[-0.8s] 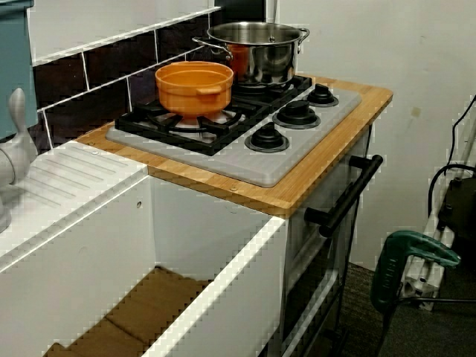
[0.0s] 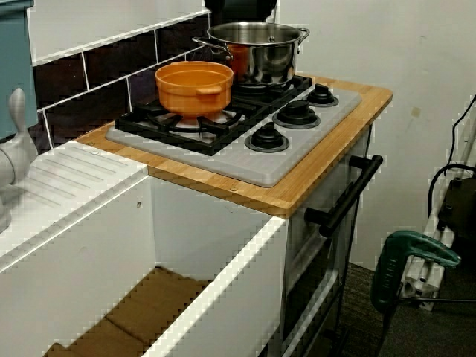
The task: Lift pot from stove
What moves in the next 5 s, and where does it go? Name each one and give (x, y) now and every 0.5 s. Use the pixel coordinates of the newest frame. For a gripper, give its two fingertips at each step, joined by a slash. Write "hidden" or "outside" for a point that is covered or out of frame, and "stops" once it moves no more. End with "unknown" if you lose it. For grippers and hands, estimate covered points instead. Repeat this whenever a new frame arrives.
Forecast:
orange pot: (194, 89) (194, 89) (195, 90) (196, 90) (198, 73) (202, 28) hidden hidden hidden hidden hidden
black robot gripper: (216, 13)/(264, 13) (205, 61)/(249, 63) (209, 78)/(243, 82) (217, 87)/(239, 92) (224, 73)/(238, 78) (228, 23)/(241, 29) outside outside outside outside outside

